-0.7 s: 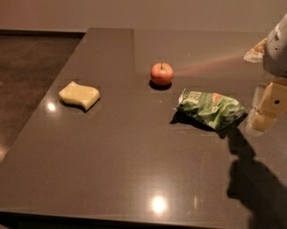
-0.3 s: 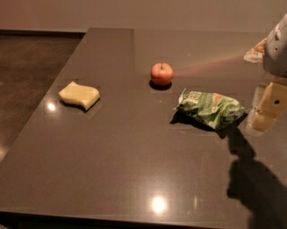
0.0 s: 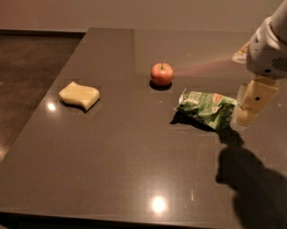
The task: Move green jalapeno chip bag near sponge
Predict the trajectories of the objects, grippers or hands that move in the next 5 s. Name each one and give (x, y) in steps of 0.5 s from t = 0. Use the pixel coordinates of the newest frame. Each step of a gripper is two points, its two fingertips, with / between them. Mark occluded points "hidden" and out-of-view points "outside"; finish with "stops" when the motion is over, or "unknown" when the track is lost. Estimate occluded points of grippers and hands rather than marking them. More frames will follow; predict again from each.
green jalapeno chip bag: (211, 109) (211, 109) (211, 109) (211, 109) (211, 109) (212, 107) (211, 106) (206, 105) (188, 106) (168, 108) (148, 106)
robot gripper: (237, 127)/(234, 59) (222, 124)/(221, 64) (214, 123)/(215, 69) (211, 123)/(213, 74) (208, 123)/(210, 79) (207, 117)/(207, 94) (207, 113)/(207, 98) (202, 109)/(202, 98) (185, 109)/(186, 99) (165, 111)/(166, 101) (146, 109)/(147, 99)

